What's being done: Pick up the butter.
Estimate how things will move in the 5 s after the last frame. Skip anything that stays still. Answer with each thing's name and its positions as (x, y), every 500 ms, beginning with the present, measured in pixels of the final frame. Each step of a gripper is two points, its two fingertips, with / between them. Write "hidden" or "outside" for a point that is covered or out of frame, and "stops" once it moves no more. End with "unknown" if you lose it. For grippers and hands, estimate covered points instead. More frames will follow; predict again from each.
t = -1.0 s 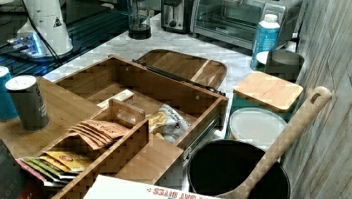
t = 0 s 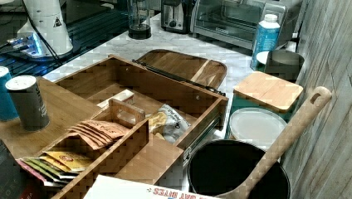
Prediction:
black robot gripper: outside outside (149, 42)/(163, 46) (116, 49)/(144, 61) (112, 66)/(139, 78) (109, 83)/(135, 96) (108, 91)/(132, 103) (108, 98)/(128, 108) (107, 104)/(125, 113) (111, 108)/(122, 114) (110, 99)/(120, 104)

